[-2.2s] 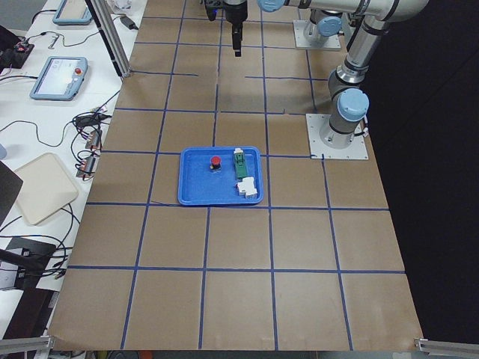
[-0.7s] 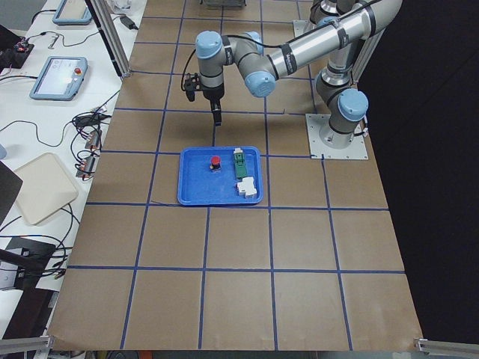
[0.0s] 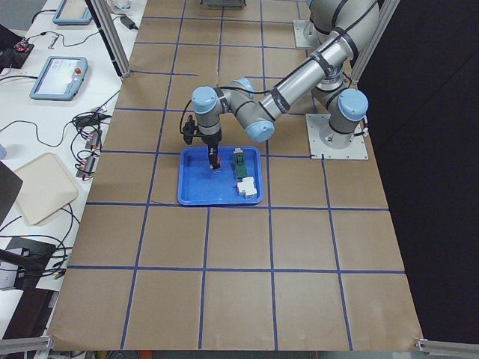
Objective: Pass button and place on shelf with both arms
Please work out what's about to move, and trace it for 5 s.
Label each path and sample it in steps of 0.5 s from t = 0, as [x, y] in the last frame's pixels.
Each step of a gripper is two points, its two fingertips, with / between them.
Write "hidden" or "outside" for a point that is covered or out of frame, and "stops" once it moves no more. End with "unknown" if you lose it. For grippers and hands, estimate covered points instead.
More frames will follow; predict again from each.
red push button: [216, 163] [216, 163] [216, 162] [218, 143] [220, 114] [223, 85] [228, 62] hidden hidden hidden hidden
black robot gripper: [214, 165]/[214, 159] [215, 165]/[215, 159] [215, 164]/[215, 160] [217, 145]/[217, 142] [220, 117]/[220, 113] [222, 88]/[222, 84] [228, 65]/[228, 61] [231, 43]/[232, 40] [233, 25]/[234, 22] outside outside

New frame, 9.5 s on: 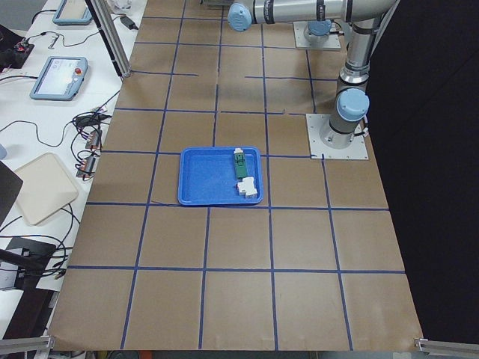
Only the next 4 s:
black robot gripper: outside outside outside [232, 26]/[237, 21] [231, 33]/[234, 28] [230, 42]/[230, 36] [226, 49]/[225, 43] [219, 56]/[218, 50] [215, 60]/[213, 54]

